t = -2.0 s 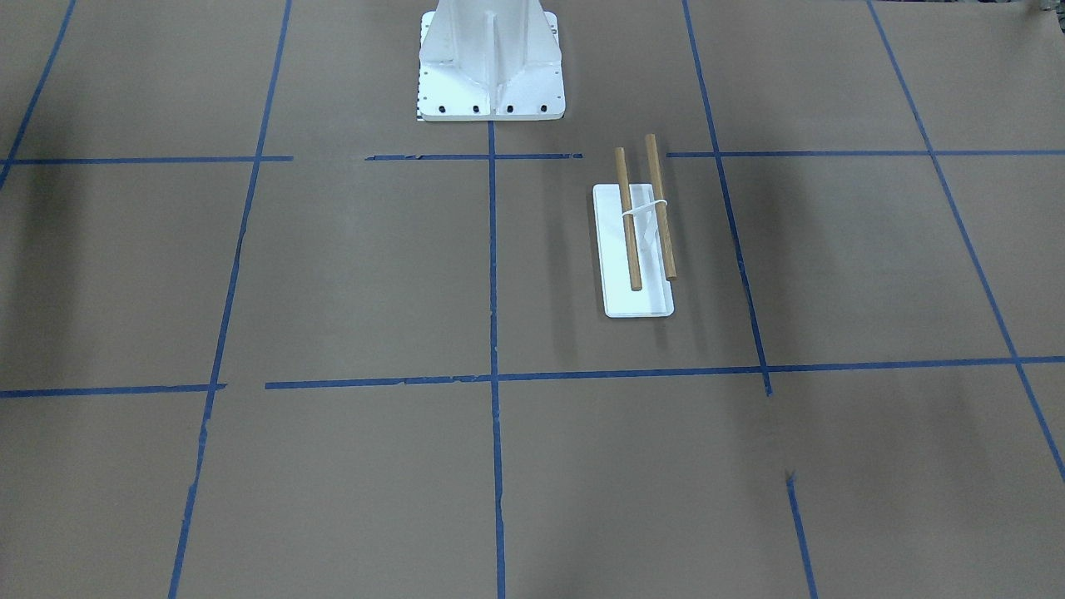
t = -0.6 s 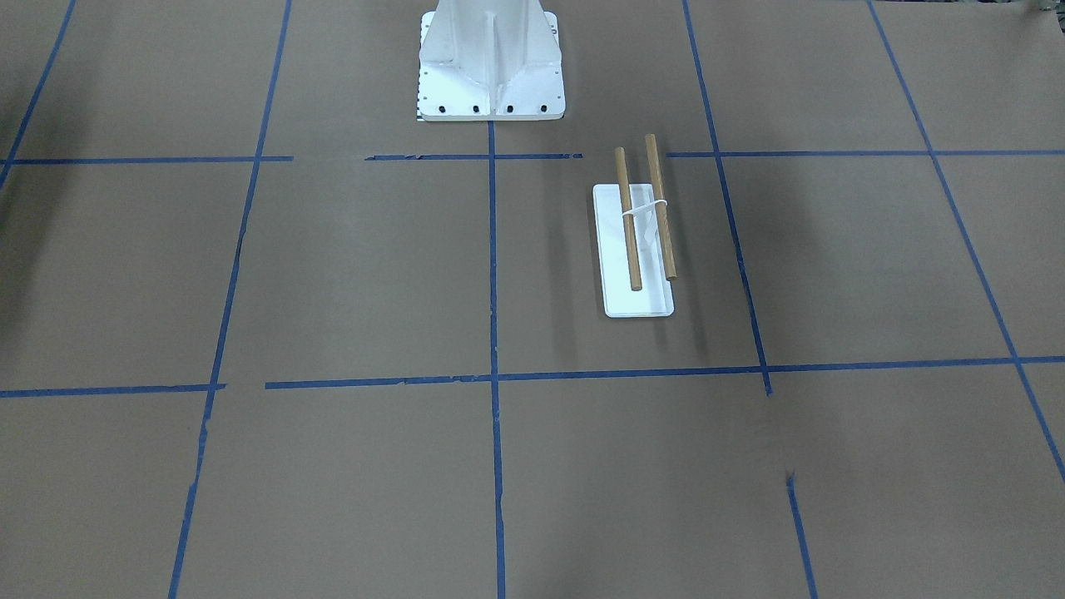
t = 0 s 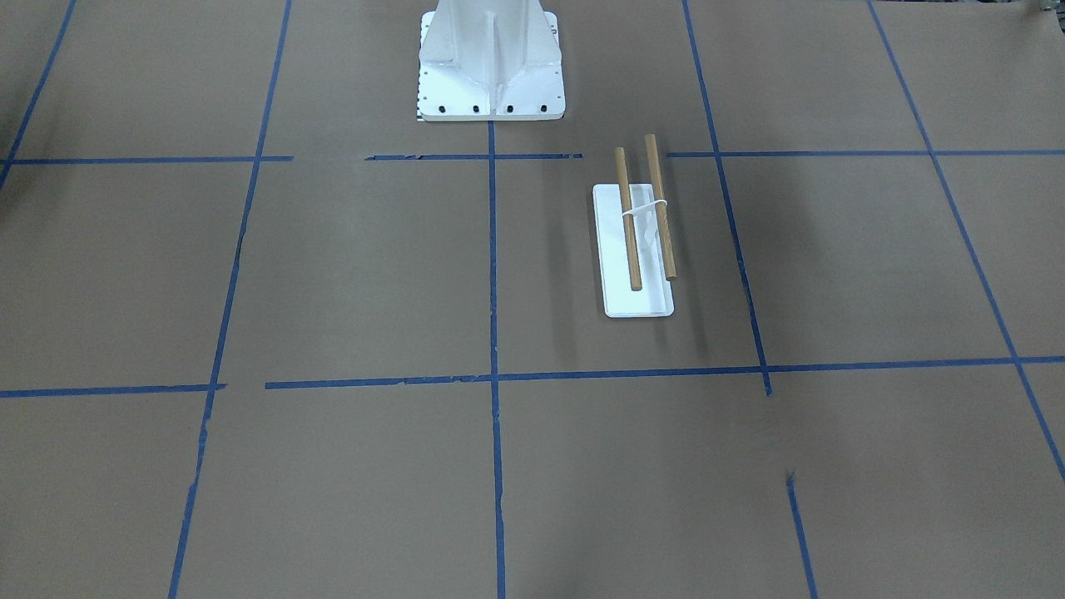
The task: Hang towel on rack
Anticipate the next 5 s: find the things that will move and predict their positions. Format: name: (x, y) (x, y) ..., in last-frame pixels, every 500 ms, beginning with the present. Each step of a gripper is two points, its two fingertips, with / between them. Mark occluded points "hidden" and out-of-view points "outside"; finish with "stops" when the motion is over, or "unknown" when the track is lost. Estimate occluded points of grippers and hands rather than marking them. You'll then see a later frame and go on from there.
purple towel: hidden hidden hidden hidden hidden hidden hidden hidden (295, 303) (394, 266) (467, 244)
robot's left gripper: outside outside outside outside outside outside outside outside/(1032, 245) (895, 282)/(842, 259) (722, 253)/(672, 246) (599, 214)/(549, 224)
robot's right gripper: outside outside outside outside outside outside outside outside (155, 244)/(154, 245) (378, 187)/(376, 188) (476, 168)/(474, 169)

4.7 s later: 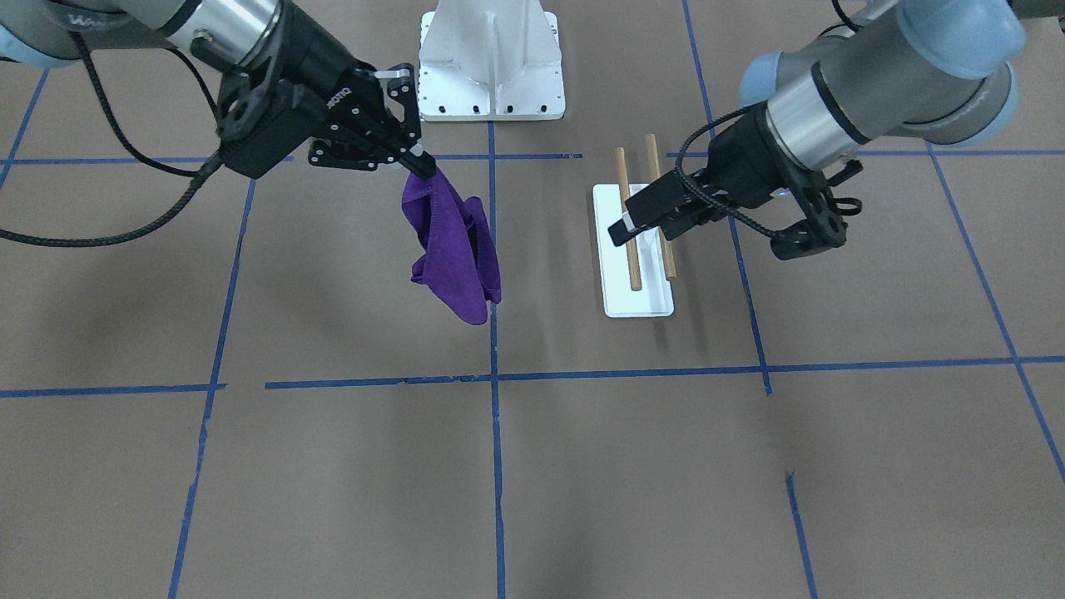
purple towel: (454, 245) (477, 243) (499, 242) (506, 242) (506, 243) (514, 241) (532, 236) (580, 229) (627, 222) (649, 221) (637, 228)
robot's left gripper: (665, 236)/(617, 238) (580, 211)/(530, 223) (554, 202)/(508, 215) (532, 196)/(501, 204) (519, 195)/(509, 197) (515, 194)/(514, 194) (545, 183)/(544, 183) (633, 158)/(632, 158) (695, 161)/(694, 161) (755, 195)/(753, 195) (776, 221)/(744, 215)
robot's right gripper: (429, 172)/(428, 173) (492, 164)/(491, 165) (509, 156)/(508, 158) (512, 156)/(510, 157) (513, 156)/(511, 158) (509, 160)/(508, 162) (475, 154)/(439, 184) (418, 159)/(354, 205) (400, 169)/(335, 213) (390, 174)/(324, 218) (356, 192)/(288, 231)

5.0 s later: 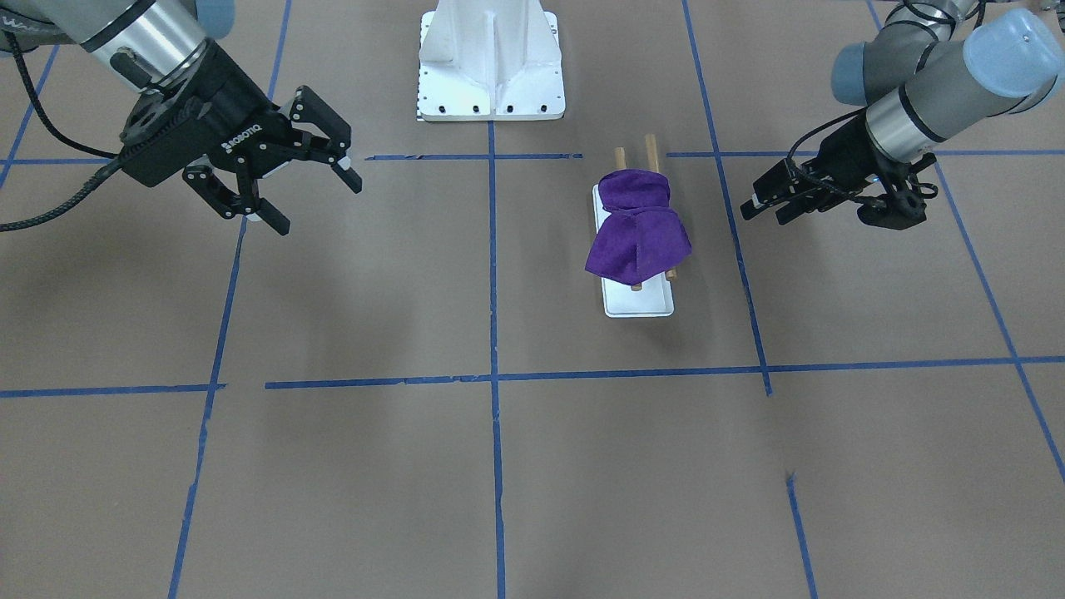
robot's left gripper: (776, 221)/(744, 215) (835, 247)/(789, 233) (1018, 297)/(957, 274) outside outside outside outside outside outside outside outside
robot's right gripper: (356, 192)/(288, 231) (191, 263)/(119, 284) outside outside outside outside outside outside outside stops

